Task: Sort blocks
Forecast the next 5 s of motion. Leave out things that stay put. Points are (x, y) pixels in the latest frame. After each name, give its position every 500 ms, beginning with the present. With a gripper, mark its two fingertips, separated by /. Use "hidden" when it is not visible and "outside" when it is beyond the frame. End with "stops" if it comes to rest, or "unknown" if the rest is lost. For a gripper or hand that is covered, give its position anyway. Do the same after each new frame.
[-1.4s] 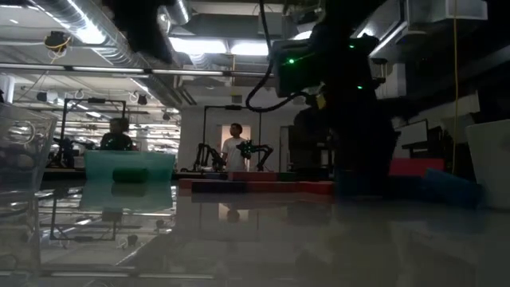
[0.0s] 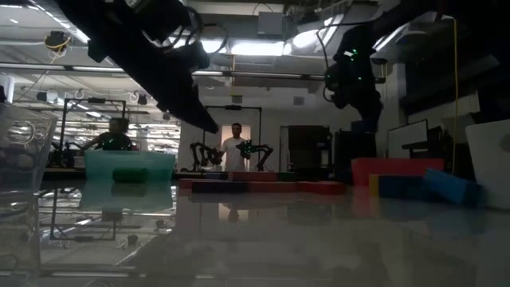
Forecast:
red block: (316, 187) (316, 187) (316, 187) (316, 187) (316, 187) (316, 187) (315, 185) (314, 183) (307, 156) (256, 104) (200, 47)
robot's left gripper: (216, 132)/(216, 132) (208, 163)/(211, 162) (201, 191)/(202, 192) (204, 169)/(204, 169) (141, 71)/(139, 66) outside outside outside outside (141, 52)/(142, 41) (165, 49)/(171, 39)
robot's right gripper: (372, 126)/(375, 128) (370, 126)/(376, 129) (358, 123)/(364, 127) (325, 117)/(327, 122) (292, 106)/(302, 112) (294, 146)/(305, 147) (305, 173)/(315, 170) (303, 188)/(312, 184) (302, 170)/(305, 170) (239, 96)/(242, 99) (175, 15)/(177, 21)

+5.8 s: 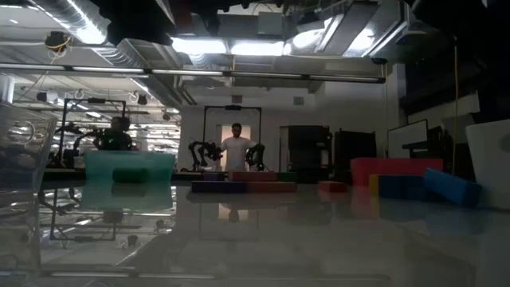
purple block: (214, 176) (214, 176) (214, 176) (214, 176) (214, 176) (214, 176) (214, 176) (215, 176) (213, 167) (231, 130) (293, 82)
robot's left gripper: (173, 42)/(177, 33) (178, 33)/(181, 23) (180, 30)/(183, 19) (185, 20)/(186, 18) (141, 9)/(139, 4) outside outside outside outside outside (122, 56)/(120, 55)
robot's right gripper: outside outside outside outside outside (245, 67)/(252, 77) (213, 121)/(225, 125) (206, 163)/(219, 163) (209, 171)/(214, 170) (220, 113)/(222, 114) (283, 66)/(284, 69)

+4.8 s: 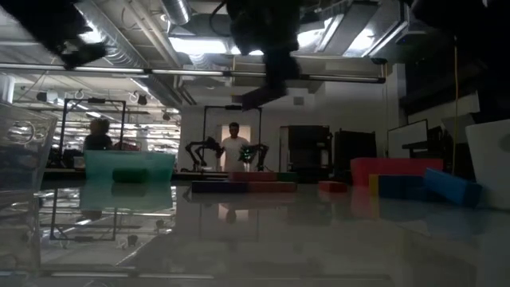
purple block: (264, 96) (338, 61) hidden hidden hidden hidden hidden hidden hidden hidden hidden
robot's left gripper: (51, 50)/(47, 46) (157, 75)/(156, 74) (187, 84)/(187, 84) (143, 119)/(144, 118) (127, 141)/(127, 140) (131, 157)/(127, 160) (139, 169)/(136, 173) (134, 177)/(129, 180) (126, 181)/(121, 183) (113, 168)/(107, 173) (123, 161)/(118, 168)
robot's right gripper: (271, 80)/(273, 83) (309, 37)/(309, 41) outside outside outside outside outside outside outside outside outside

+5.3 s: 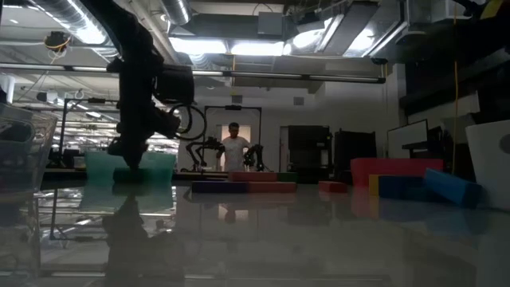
red block: (332, 187) (332, 187) (332, 187) (332, 187) (332, 187) (332, 187) (331, 187) (292, 149) (248, 103) (233, 85) (231, 84)
green block: (130, 175) (125, 175) (154, 155) (163, 135) (147, 130) (139, 132) (140, 135) hidden hidden hidden hidden
robot's left gripper: (139, 161)/(135, 168) (127, 176)/(125, 182) (153, 164)/(153, 165) (177, 130)/(178, 131) (143, 138)/(145, 141) (136, 143)/(140, 147) (135, 144)/(140, 148) (159, 144)/(166, 139) (211, 95)/(217, 78) (223, 88)/(230, 70) (227, 82)/(229, 79)
robot's right gripper: outside outside outside (468, 63)/(473, 82) (353, 110)/(371, 114) (323, 165)/(344, 168) (329, 190)/(351, 191) (287, 150)/(298, 153) (245, 94)/(254, 100) (232, 81)/(241, 88) (229, 78)/(239, 85)

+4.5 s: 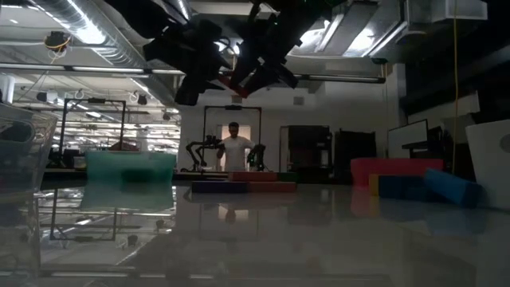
red block: (233, 85) (231, 84) (221, 88) (112, 63) hidden hidden hidden hidden hidden hidden hidden
robot's left gripper: (223, 88)/(230, 70) (227, 82)/(229, 79) (218, 86)/(219, 83) (109, 61)/(109, 56) outside outside outside outside outside stops
robot's right gripper: (232, 81)/(241, 88) (229, 78)/(239, 85) (219, 67)/(235, 86) (223, 49)/(234, 76) (244, 80)/(256, 100) (252, 122)/(253, 124) (257, 165)/(250, 159) (254, 172)/(249, 166) (255, 174)/(250, 167) (257, 173)/(251, 167) (252, 177)/(248, 172)

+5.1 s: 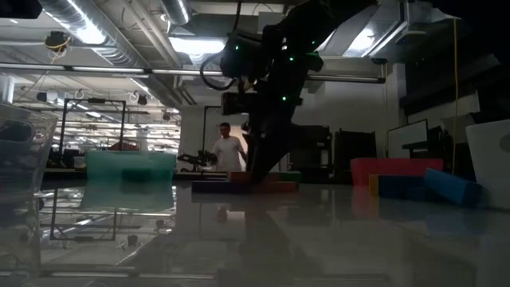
orange-red block: (254, 177) (189, 115) (125, 52) (76, 56) (31, 75) hidden hidden hidden hidden hidden hidden
robot's left gripper: outside outside outside outside outside outside (139, 10)/(140, 9) (182, 77)/(188, 74) (201, 163)/(204, 162) (206, 179)/(209, 178) (204, 194)/(205, 195)
robot's right gripper: (252, 178)/(248, 174) (238, 150)/(237, 150) (111, 26)/(117, 34) outside/(29, 12) outside outside/(8, 63) (152, 75)/(160, 82) (277, 67)/(276, 74) (311, 67)/(311, 73) (311, 70)/(311, 75) (328, 62)/(326, 68)

